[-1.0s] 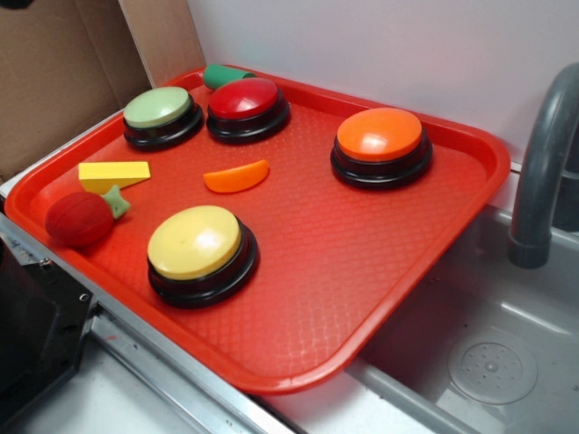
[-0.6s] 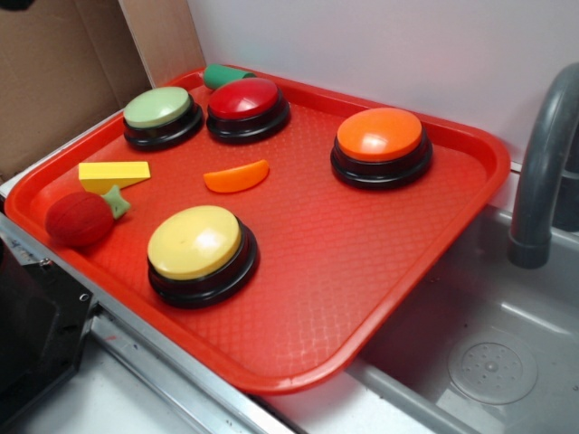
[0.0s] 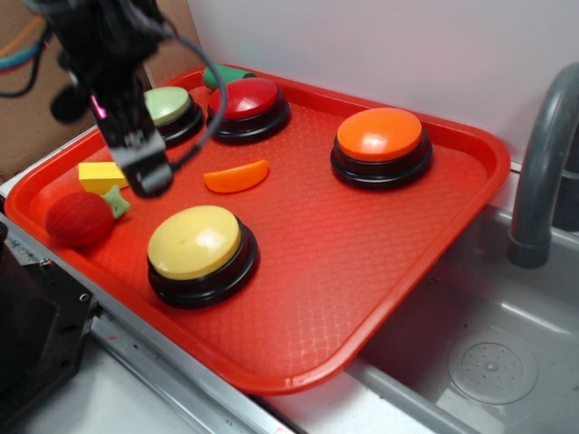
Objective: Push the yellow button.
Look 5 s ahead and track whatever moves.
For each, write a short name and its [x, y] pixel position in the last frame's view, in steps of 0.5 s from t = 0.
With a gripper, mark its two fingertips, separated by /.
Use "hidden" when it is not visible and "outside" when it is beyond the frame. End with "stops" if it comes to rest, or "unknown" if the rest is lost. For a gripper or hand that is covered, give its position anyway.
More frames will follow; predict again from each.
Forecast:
robot's right gripper: [128, 123]/[158, 177] [193, 206]/[217, 254] [229, 198]/[249, 249] [182, 124]/[203, 177] [164, 200]/[186, 249] [192, 221]/[214, 272] [185, 187]/[206, 238] [160, 159]/[183, 207] [148, 146]/[173, 193] [135, 130]/[163, 175] [129, 116]/[160, 160]

